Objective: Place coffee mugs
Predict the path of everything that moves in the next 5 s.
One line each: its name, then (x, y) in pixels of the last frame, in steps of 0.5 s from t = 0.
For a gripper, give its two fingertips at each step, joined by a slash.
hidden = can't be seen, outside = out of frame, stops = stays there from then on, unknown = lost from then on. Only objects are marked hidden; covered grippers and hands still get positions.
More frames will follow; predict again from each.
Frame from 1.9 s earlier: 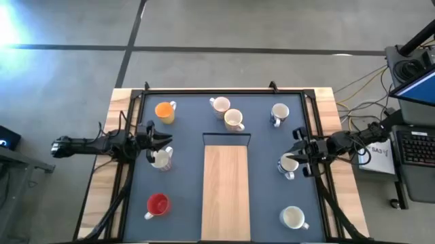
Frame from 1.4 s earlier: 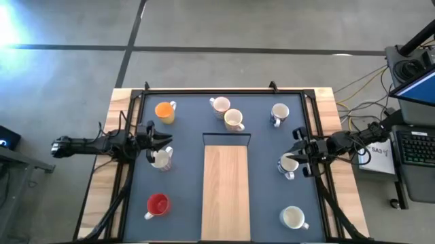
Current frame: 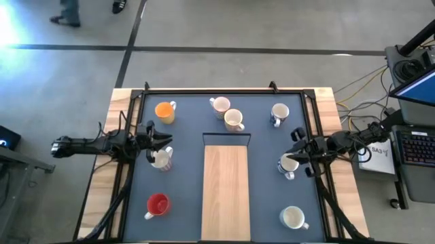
robot's right gripper: (283, 157)/(282, 155) (279, 147)/(279, 146) (278, 137)/(278, 135) (278, 126)/(279, 124) (280, 117)/(282, 116) (274, 121)/(275, 120) (275, 117)/(276, 116) (273, 120)/(274, 119) (274, 118)/(274, 118) (270, 115)/(274, 112) (269, 113)/(273, 110)

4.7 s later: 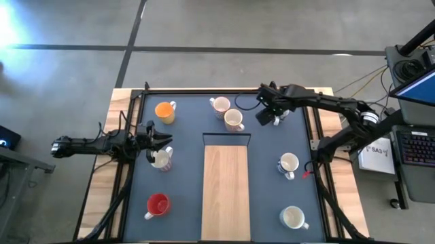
white mug with dark pattern: (279, 115) (279, 114) (279, 114) (276, 123) (270, 137) hidden hidden hidden hidden hidden hidden
robot's right gripper: (269, 113)/(274, 110) (270, 115)/(273, 113) (272, 118)/(272, 118) (269, 127)/(270, 127) (268, 145)/(268, 145) (258, 151)/(258, 151) (250, 159)/(250, 158) (246, 160)/(246, 159) (240, 159)/(240, 159) stops

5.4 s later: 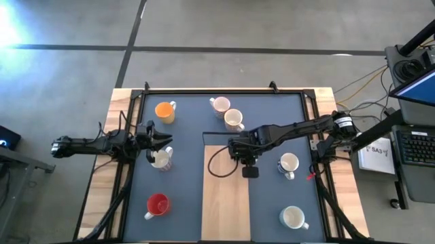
robot's left gripper: (172, 137)/(172, 139) (172, 137)/(172, 139) (172, 137)/(172, 139) (172, 137)/(172, 139) (172, 137)/(172, 139) (166, 125)/(167, 128) (169, 116)/(170, 118) (160, 112)/(162, 114) (165, 116)/(168, 117) stops
robot's right gripper: (242, 160)/(242, 159) (241, 162)/(241, 158) (235, 159)/(235, 156) (234, 155)/(234, 152) (238, 150)/(238, 147) (238, 138)/(238, 135) (240, 112)/(242, 109) (245, 105)/(248, 101) (248, 106)/(251, 102) stops

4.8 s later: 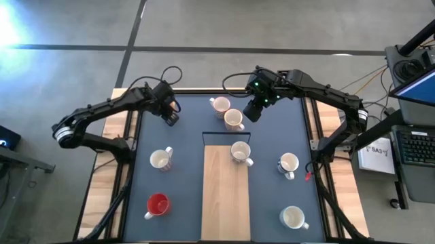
orange mug: (165, 113) (163, 113) (162, 113) (171, 124) (180, 138) (189, 152) (198, 157) (208, 155) (214, 152) stops
robot's left gripper: (168, 110)/(170, 112) (164, 119)/(166, 120) (169, 122)/(169, 122) (180, 131)/(180, 131) (188, 149)/(189, 149) (191, 160)/(191, 161) (204, 168)/(204, 168) (214, 164)/(214, 165) (217, 161)/(218, 161) (218, 162)/(218, 162) (217, 157)/(218, 161)
robot's right gripper: (249, 107)/(252, 103) (249, 107)/(252, 103) (250, 108)/(253, 104) (254, 115)/(256, 110) (265, 115)/(267, 112) (267, 118)/(270, 116) stops

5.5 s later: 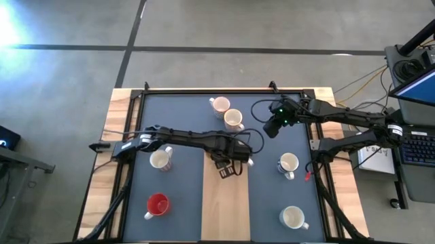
robot's left gripper: (218, 155)/(220, 160) (219, 155)/(221, 160) (212, 159)/(215, 164) (174, 165)/(179, 168) (164, 163)/(171, 166) (168, 165)/(168, 165) (179, 170)/(179, 170) (189, 177)/(189, 177) (203, 186)/(203, 186) (215, 186)/(215, 187) (218, 178)/(219, 179)

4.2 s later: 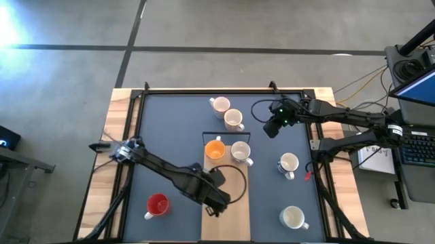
robot's left gripper: (209, 189)/(209, 189) (217, 183)/(217, 183) (218, 179)/(219, 179) (220, 179)/(221, 180) (221, 181)/(222, 183) (217, 175)/(219, 178) (198, 157)/(201, 161) (174, 148)/(176, 152) (166, 133)/(168, 135) (156, 125)/(159, 126) (147, 121)/(150, 122)
robot's right gripper: (268, 120)/(270, 118) (268, 120)/(270, 118) (268, 120)/(270, 118) (268, 120)/(270, 118) (268, 120)/(270, 118) (268, 120)/(270, 118) (268, 120)/(270, 117) (264, 118)/(267, 115) (253, 112)/(256, 110) (245, 114)/(247, 114) (244, 113)/(248, 112)

